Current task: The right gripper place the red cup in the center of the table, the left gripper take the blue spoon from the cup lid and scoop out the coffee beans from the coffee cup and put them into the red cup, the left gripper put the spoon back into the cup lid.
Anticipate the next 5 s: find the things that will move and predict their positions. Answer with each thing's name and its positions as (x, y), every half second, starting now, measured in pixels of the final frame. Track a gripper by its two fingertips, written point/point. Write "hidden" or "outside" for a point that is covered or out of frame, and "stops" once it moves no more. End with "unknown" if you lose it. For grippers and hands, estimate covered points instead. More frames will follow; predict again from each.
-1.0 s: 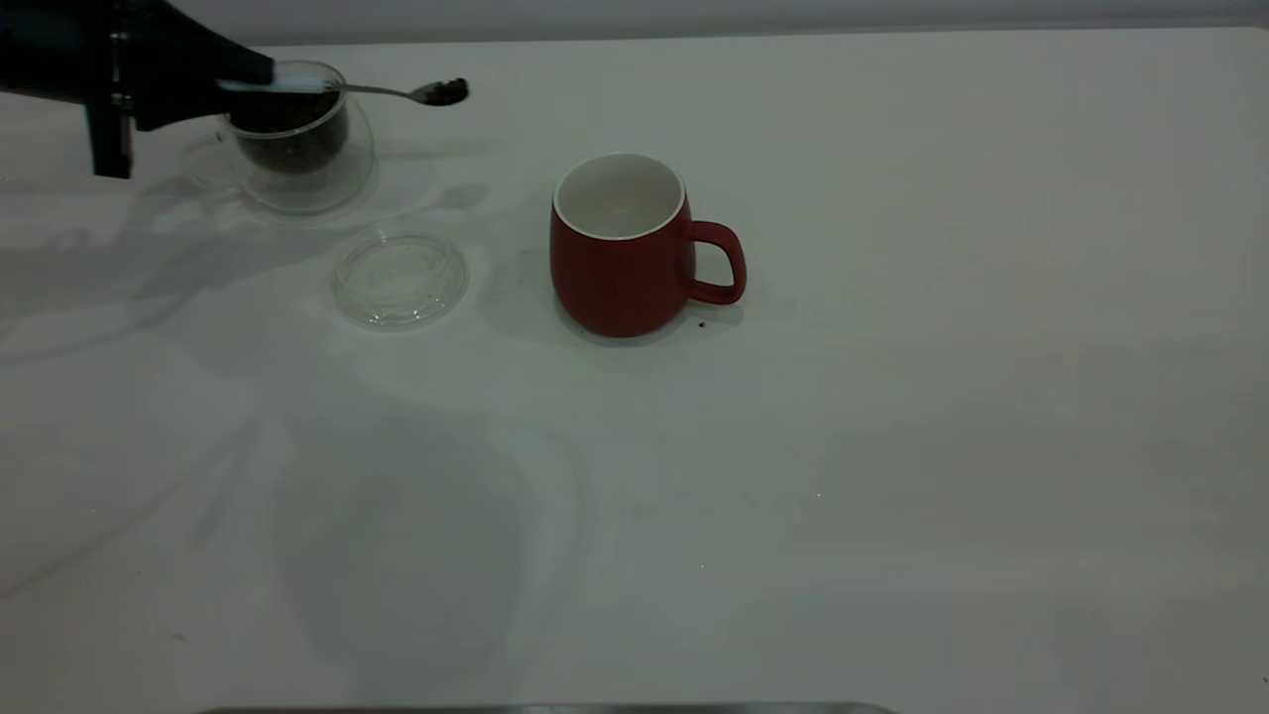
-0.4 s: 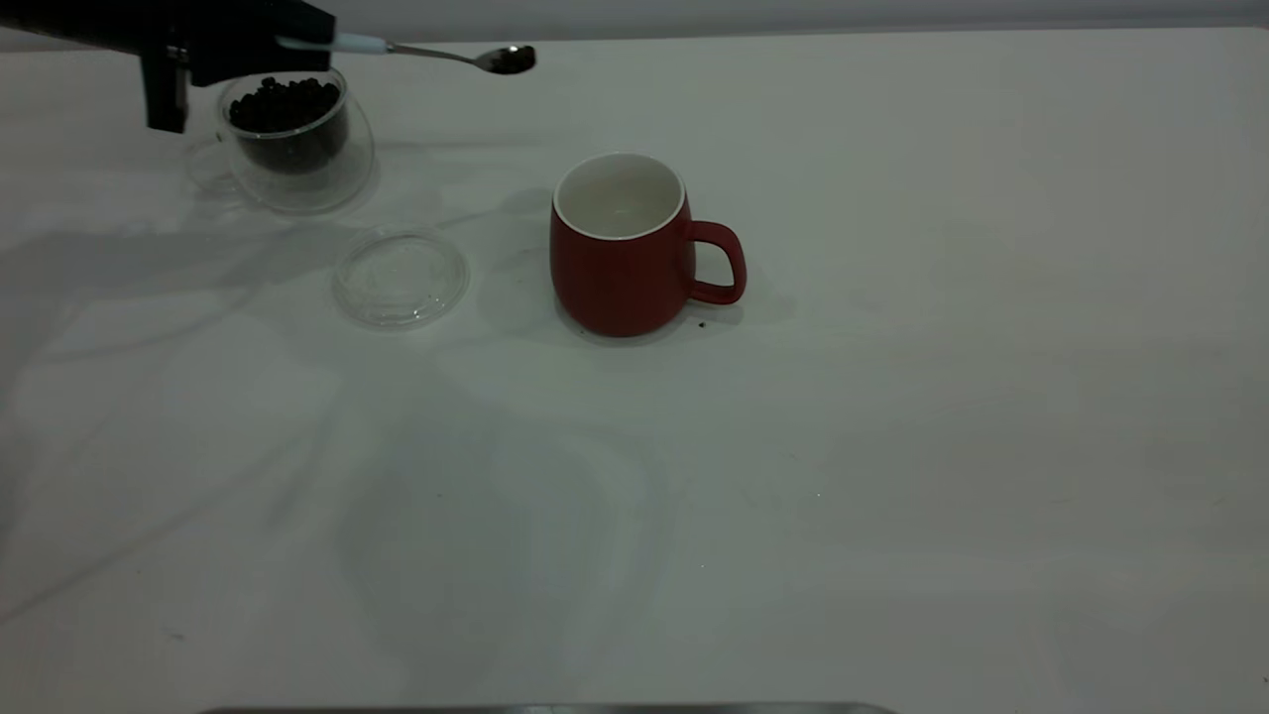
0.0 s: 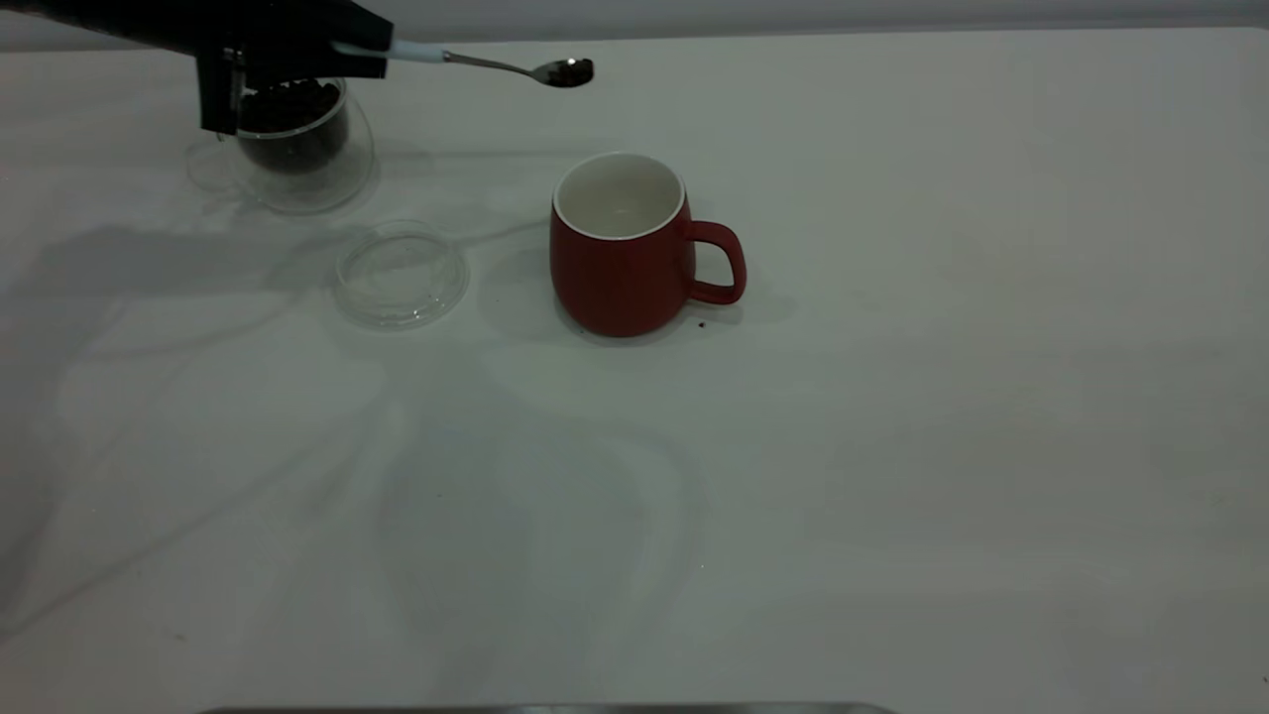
blue-handled metal spoon: (470, 61) (500, 103) (520, 123) (518, 159) (535, 113) (528, 81) (392, 134) (255, 186) (262, 217) (307, 240) (327, 258)
robot's left gripper: (385, 62)/(388, 44) (415, 98)/(420, 81) (431, 114)/(436, 99) (420, 150)/(425, 140) (440, 105)/(441, 101) (432, 61)/(435, 51) outside (121, 149)/(128, 135) (167, 186)/(174, 173) (218, 239)/(223, 227) (240, 266)/(245, 254)

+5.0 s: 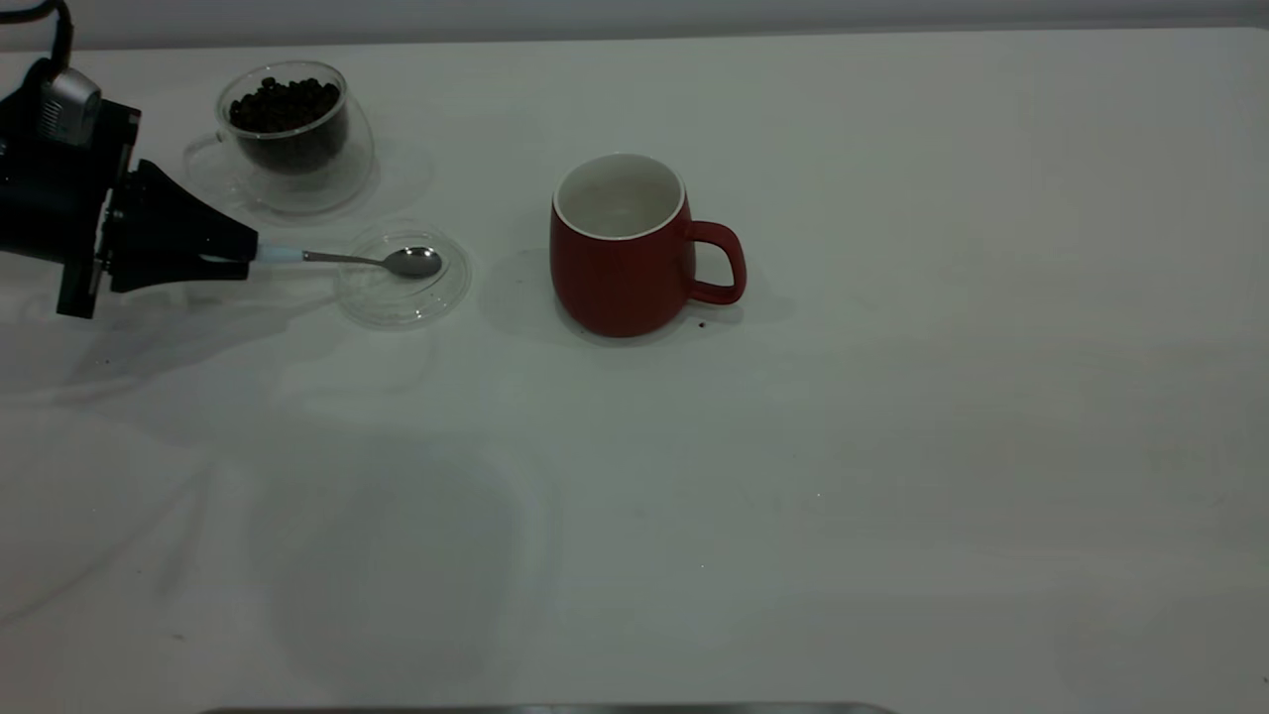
blue-handled metal spoon: (327, 258) (342, 269) stops
robot's left gripper: (240, 266)/(245, 254) (242, 273)/(257, 229) (144, 208)/(180, 157) outside outside outside outside outside outside outside outside

